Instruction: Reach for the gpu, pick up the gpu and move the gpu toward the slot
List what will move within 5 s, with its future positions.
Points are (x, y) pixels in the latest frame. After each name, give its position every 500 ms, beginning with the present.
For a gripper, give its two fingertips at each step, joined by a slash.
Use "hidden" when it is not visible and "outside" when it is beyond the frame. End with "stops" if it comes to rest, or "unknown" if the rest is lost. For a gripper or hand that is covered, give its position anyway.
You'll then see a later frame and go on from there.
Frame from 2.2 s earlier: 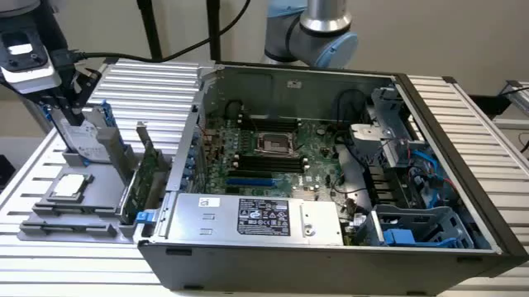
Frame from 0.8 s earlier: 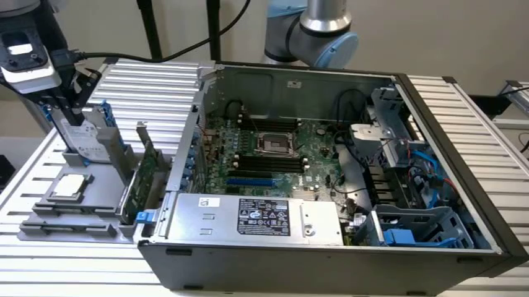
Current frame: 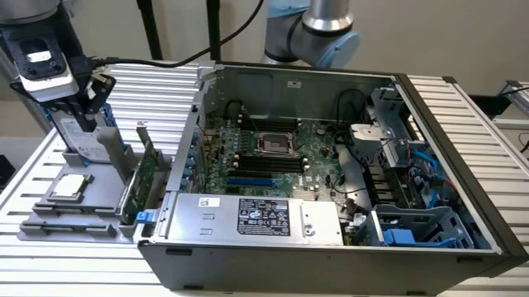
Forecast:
gripper: (92, 131)/(91, 131) (104, 135)/(104, 135) (114, 140)/(114, 140) (119, 143)/(119, 143) (119, 143)/(119, 143) (119, 143)/(119, 143) (120, 143)/(119, 143) (127, 143)/(112, 143) (130, 146)/(108, 145) (131, 150)/(109, 149) (131, 153)/(110, 153)

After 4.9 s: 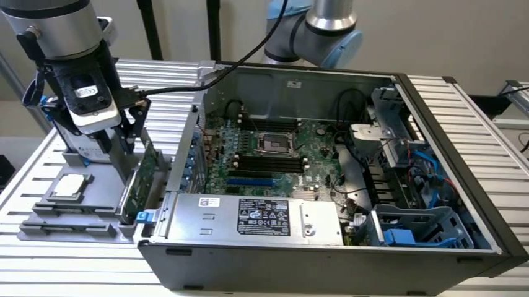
gripper: (131, 153)/(110, 152) (132, 156)/(111, 156) (134, 160)/(113, 160) (135, 165)/(115, 165) (137, 170)/(117, 170) (139, 174)/(120, 173) (141, 177)/(122, 177) (142, 180)/(123, 180) stops

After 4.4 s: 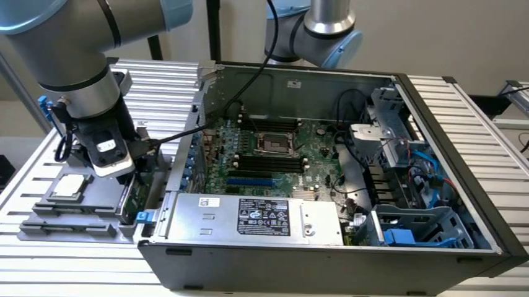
green graphics card: (139, 181) (139, 181) (139, 181) (138, 181) (137, 181) (137, 181) (137, 180) (137, 179) (135, 177) (130, 170) (126, 163)
gripper: (144, 183)/(126, 183) (145, 181)/(126, 181) (145, 181)/(126, 181) (141, 182)/(131, 182) (140, 182)/(131, 182) (140, 182)/(131, 182) (140, 182)/(131, 182) (140, 181)/(130, 180) (138, 177)/(128, 177) (135, 169)/(125, 169) (132, 161)/(121, 160)

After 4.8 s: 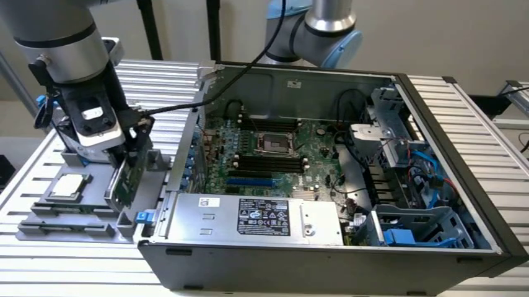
green graphics card: (127, 166) (125, 159) (122, 153) (119, 146) (118, 142) (117, 140) (117, 137) (119, 132) (120, 128) (122, 123) (130, 118)
gripper: (133, 164)/(123, 164) (130, 155)/(119, 155) (127, 146)/(116, 145) (124, 136)/(112, 136) (123, 132)/(111, 132) (122, 130)/(110, 130) (122, 128)/(110, 128) (121, 126)/(109, 125) (119, 122)/(107, 122) (122, 113)/(110, 113) (135, 104)/(122, 104)

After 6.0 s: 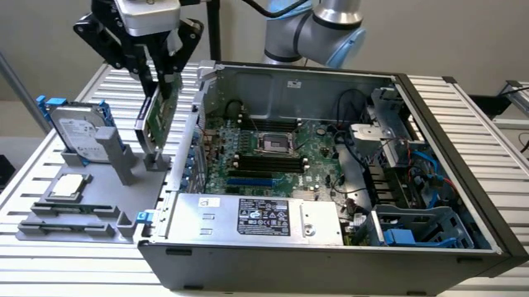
green graphics card: (159, 111) (174, 111) (189, 111) (205, 111) (223, 111) (241, 112) (259, 114) (275, 116) (290, 118) (298, 120) (304, 121)
gripper: (166, 97)/(153, 96) (183, 98)/(170, 97) (199, 98)/(187, 98) (216, 99)/(203, 98) (233, 100)/(220, 99) (249, 101)/(237, 101) (265, 104)/(253, 103) (280, 107)/(269, 106) (295, 110)/(283, 109) (307, 112)/(296, 111) (310, 112)/(299, 112)

